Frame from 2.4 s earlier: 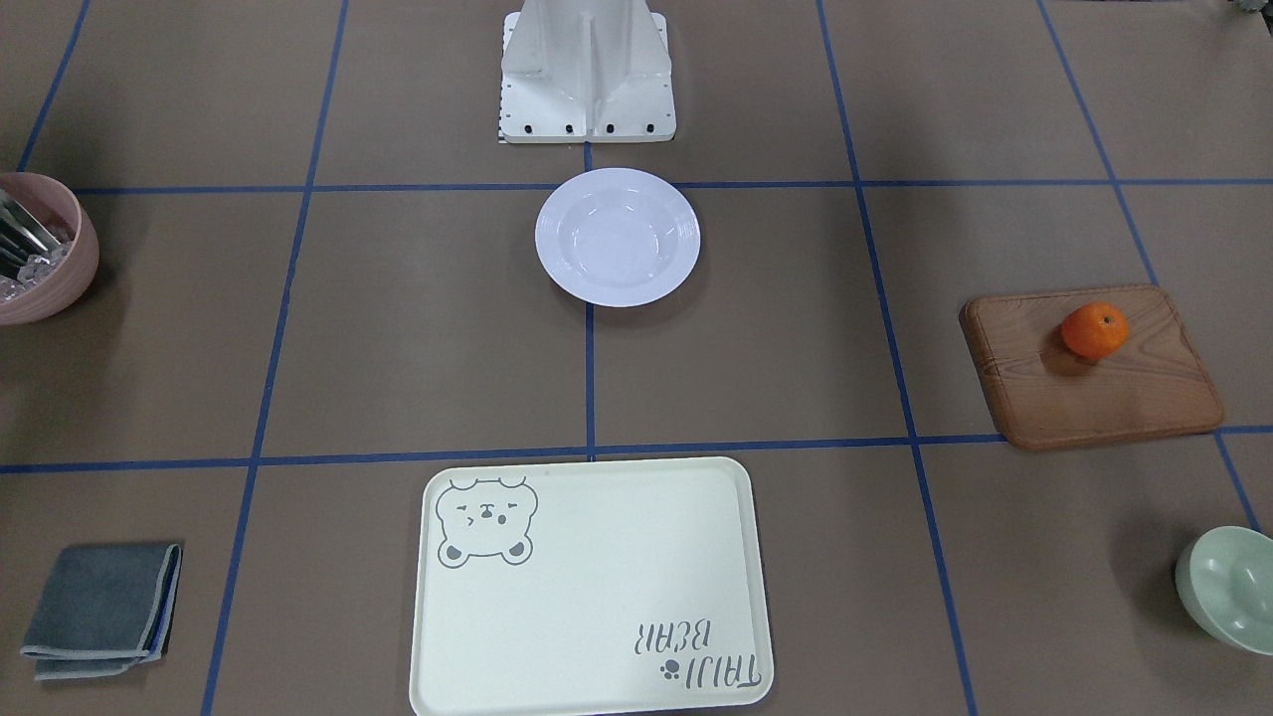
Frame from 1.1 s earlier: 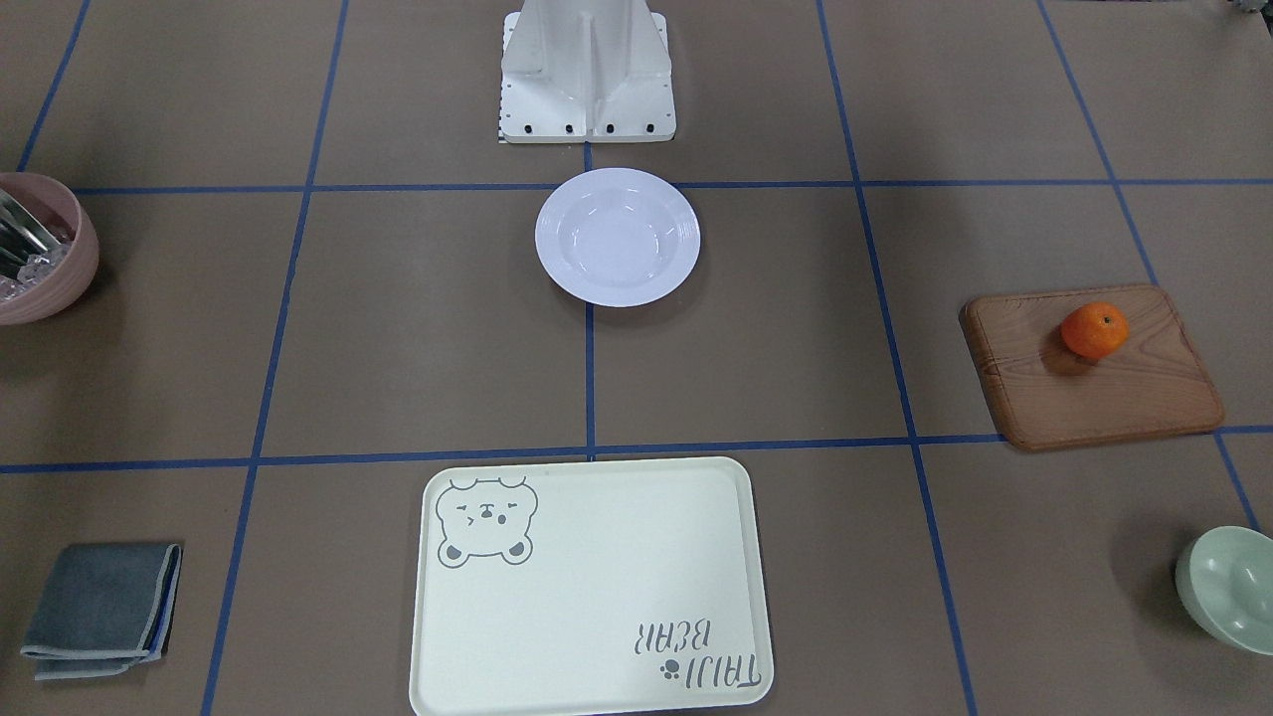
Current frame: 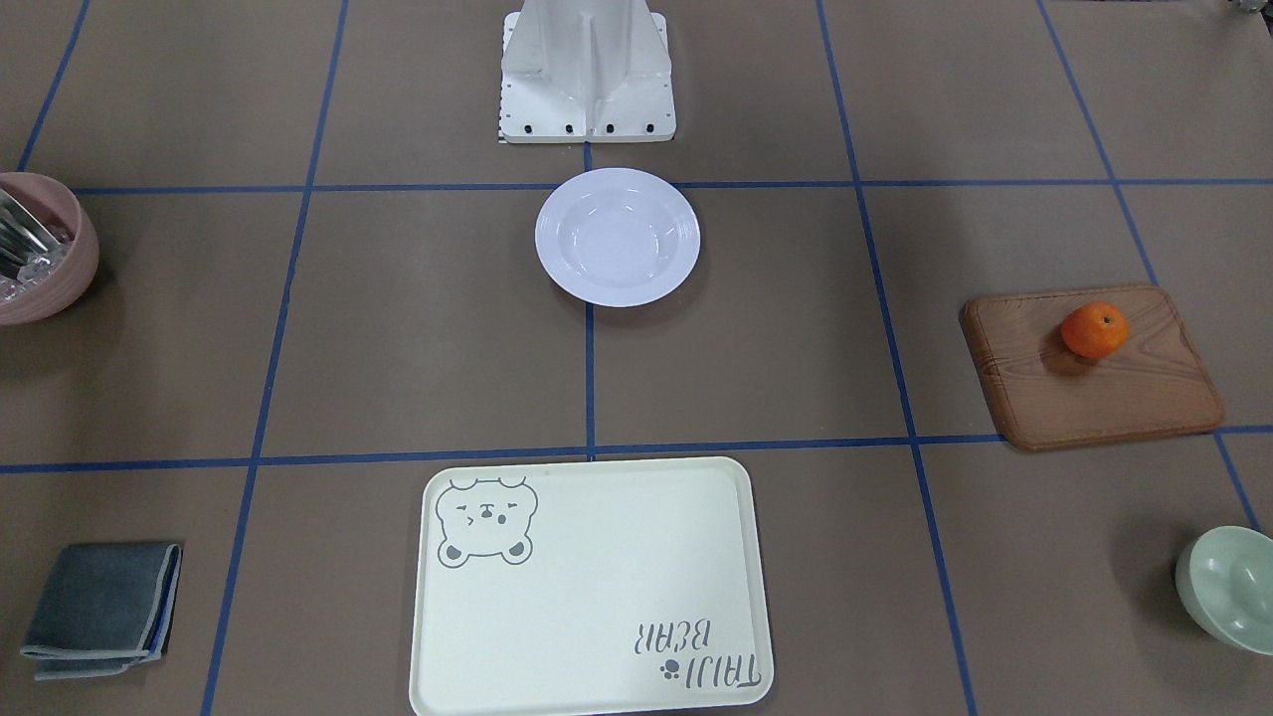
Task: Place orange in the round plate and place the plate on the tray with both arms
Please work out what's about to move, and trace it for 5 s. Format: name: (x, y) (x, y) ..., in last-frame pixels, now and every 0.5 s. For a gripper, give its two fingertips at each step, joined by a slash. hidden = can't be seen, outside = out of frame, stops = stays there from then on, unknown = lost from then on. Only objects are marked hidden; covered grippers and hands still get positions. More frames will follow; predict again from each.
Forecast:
orange: (1094, 330) (1094, 330) (1094, 330) (1094, 330) (1094, 330) (1086, 325) (1073, 317) (1047, 309) (889, 296) (767, 280) (707, 258)
robot's left gripper: outside (1241, 310)/(1168, 293) (1145, 310)/(1080, 298) (1120, 328)/(1055, 319) (1119, 333)/(1054, 323) (1119, 334)/(1056, 325) (1105, 329)/(1053, 319) (1073, 314)/(1020, 305) (907, 304)/(854, 300) (723, 263)/(668, 269) (641, 229)/(590, 235)
robot's right gripper: outside (137, 302)/(47, 314) (202, 288)/(116, 298) (203, 288)/(117, 298) (201, 291)/(116, 300) (201, 293)/(116, 302) (202, 295)/(116, 304) (214, 294)/(129, 303) (295, 285)/(218, 288) (366, 265)/(298, 267) (412, 252)/(349, 256)

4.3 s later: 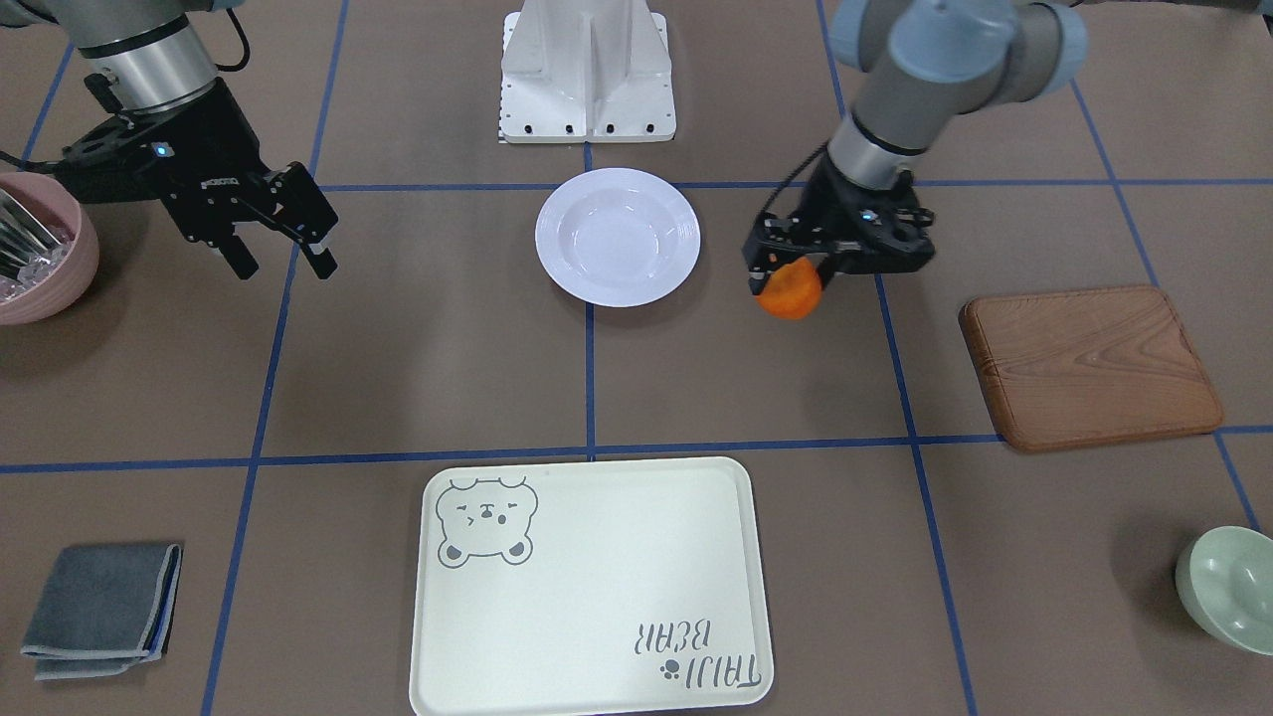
orange: (790, 288) (729, 266) (669, 244) (617, 225) (617, 225) (617, 225) (617, 225) (617, 225) (617, 225) (617, 226) (624, 237)
robot's left gripper: (782, 280)/(726, 283) (656, 240)/(604, 247) (636, 221)/(586, 227) (643, 222)/(581, 227) (721, 248)/(651, 248) (990, 314)/(907, 304) outside/(1208, 308) outside outside stops
robot's right gripper: (338, 271)/(267, 272) (401, 256)/(337, 259) (420, 248)/(357, 253) (434, 241)/(371, 246) (474, 218)/(417, 226) (523, 184)/(477, 193) (540, 183)/(502, 192) (550, 189)/(518, 195) (564, 196)/(536, 198) (566, 205)/(542, 206) (577, 216)/(555, 216)

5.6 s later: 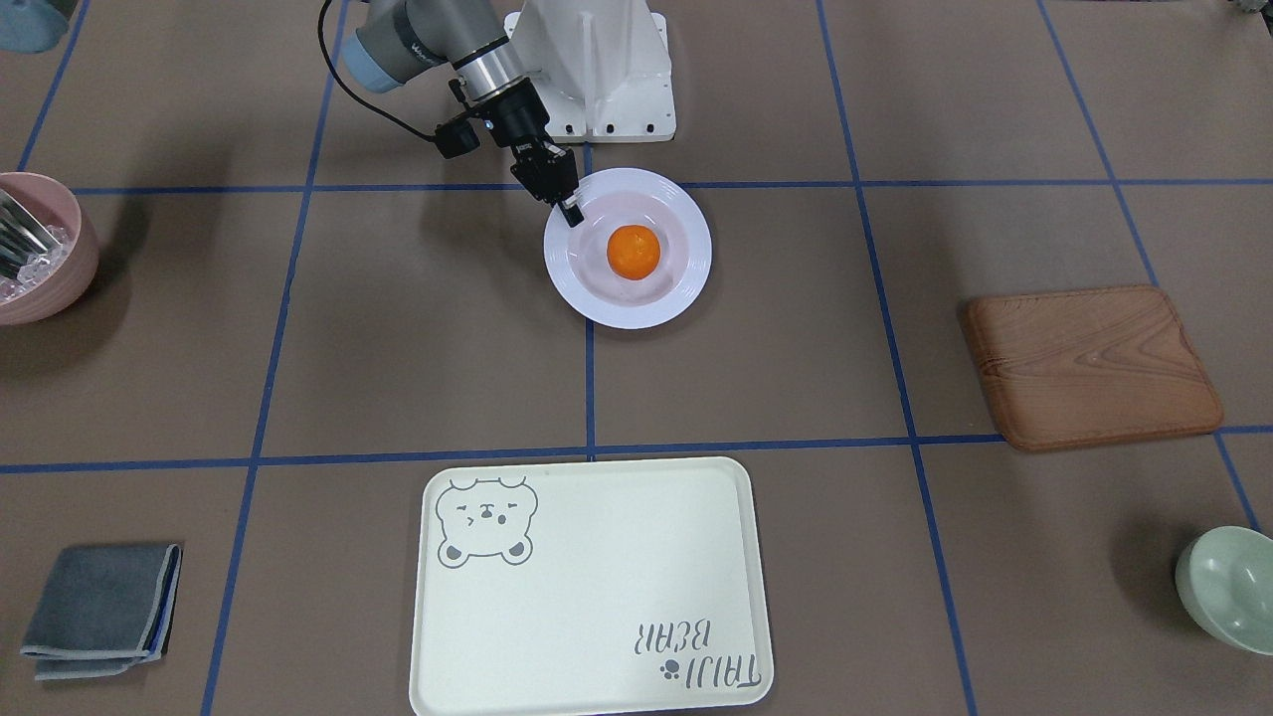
orange: (633, 251) (636, 277) (629, 367) (619, 468) (612, 553) (611, 590) (609, 626) (603, 632) stops
white round plate: (627, 247) (628, 252) (624, 336) (619, 435) (614, 517) (610, 554) (606, 591) stops
robot's right gripper: (577, 223)/(570, 224) (572, 230)/(570, 230) (564, 253)/(562, 253) (550, 335)/(549, 336) (562, 473)/(560, 472) (564, 541)/(562, 539) (563, 540)/(559, 535) (553, 500)/(502, 485) (391, 498)/(310, 496) (18, 470)/outside outside

